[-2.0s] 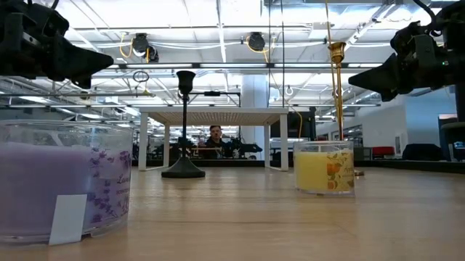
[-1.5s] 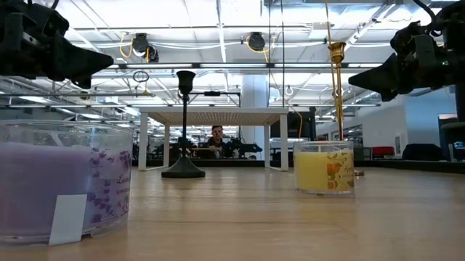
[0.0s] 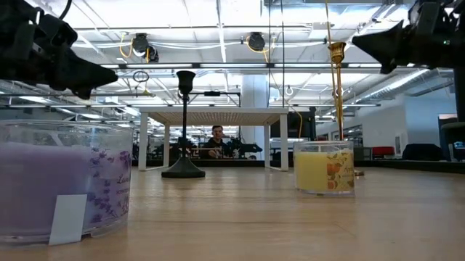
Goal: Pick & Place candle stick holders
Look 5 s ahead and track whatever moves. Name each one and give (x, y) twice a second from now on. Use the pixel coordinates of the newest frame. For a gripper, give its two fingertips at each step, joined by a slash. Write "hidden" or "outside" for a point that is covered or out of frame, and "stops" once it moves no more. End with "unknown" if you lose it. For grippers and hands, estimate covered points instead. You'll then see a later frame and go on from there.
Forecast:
gold candlestick holder: (339, 109) (339, 109) (339, 109) (339, 109) (339, 109) (339, 110) (336, 81) (275, 22) (257, 45) (255, 66) (254, 75)
robot's left gripper: (116, 81)/(112, 78) (119, 80)/(112, 76) (118, 79)/(112, 73) (118, 79)/(112, 73) (119, 78)/(112, 73) (119, 78)/(112, 73) (118, 79)/(112, 73) (119, 72)/(113, 65) stops
robot's right gripper: (354, 51)/(354, 51) (353, 71)/(351, 77) (357, 76)/(350, 86) (348, 74)/(342, 83) (338, 91)/(335, 99) (334, 98)/(334, 98) (328, 43)/(327, 43) outside (252, 28)/(252, 28) (250, 59)/(251, 59) (251, 60)/(252, 61)

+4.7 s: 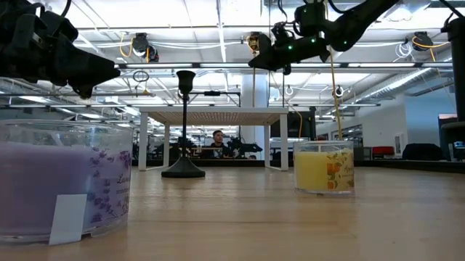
black candlestick holder: (184, 125) (184, 125) (184, 125) (184, 125) (184, 125) (184, 125) (184, 125) (184, 124) (184, 101) (195, 47) (214, 27)
robot's right gripper: (251, 60)/(252, 61) (251, 61)/(252, 62) (249, 66)/(254, 69) (255, 66)/(261, 70) (260, 54)/(262, 60) (243, 55)/(242, 67) (192, 106)/(199, 114) (171, 130)/(180, 136) (169, 128)/(169, 128) (192, 18)/(193, 19) (210, 46)/(210, 46)

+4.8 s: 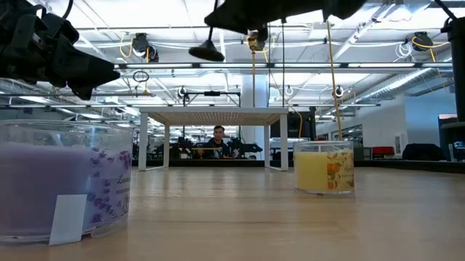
black candlestick holder: (213, 20) (215, 39) (217, 58) (217, 72) (216, 79) (214, 86) stops
robot's left gripper: (119, 75)/(113, 67) (119, 72)/(113, 65) (119, 73)/(113, 66) (119, 71)/(113, 65) (120, 68)/(113, 61) (120, 69)/(113, 63) (120, 69)/(113, 63) (120, 70)/(113, 62) (116, 66)/(107, 58) (119, 67)/(112, 61) (83, 46)/(65, 33)
robot's right gripper: (207, 21)/(207, 21) (212, 74)/(213, 74) (217, 77)/(218, 77) (210, 60)/(210, 61) (208, 76)/(208, 76) (213, 91)/(214, 91) (215, 93)/(217, 93) (209, 90)/(217, 91) (209, 88)/(218, 88) (216, 78)/(225, 78) (206, 47)/(215, 47)

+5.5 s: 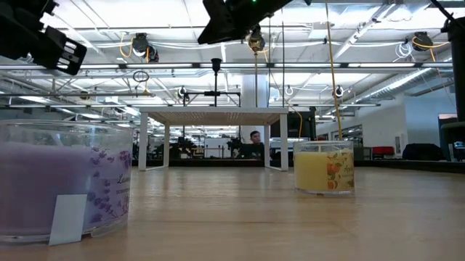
gold candlestick holder: hidden hidden hidden hidden hidden hidden (74, 28) (117, 24) (144, 35) (162, 38) (176, 51)
robot's left gripper: (59, 55)/(32, 45) outside outside outside outside (19, 1)/outside outside outside (151, 26)/(152, 25) (170, 21)/(170, 20) (184, 43)/(185, 43)
robot's right gripper: (201, 39)/(209, 40) (199, 37)/(207, 38) (199, 37)/(207, 38) (199, 37)/(207, 38) (199, 37)/(207, 38) (199, 37)/(207, 38) (200, 32)/(208, 33) (247, 30)/(253, 34) (257, 40)/(259, 48) (264, 47)/(265, 55) (264, 47)/(265, 55)

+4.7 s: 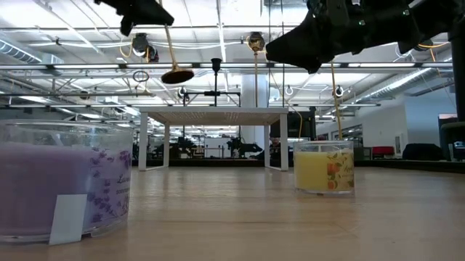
gold candlestick holder: (170, 35) (179, 62) (179, 75) stops
robot's left gripper: (173, 22)/(173, 21) (184, 59)/(184, 59) (183, 76)/(184, 75) (182, 77)/(184, 76) (182, 77)/(185, 76) (172, 76)/(177, 74) (135, 70)/(136, 63) (115, 97)/(113, 87) (104, 137)/(99, 131) (88, 146)/(80, 141) (90, 148)/(78, 142)

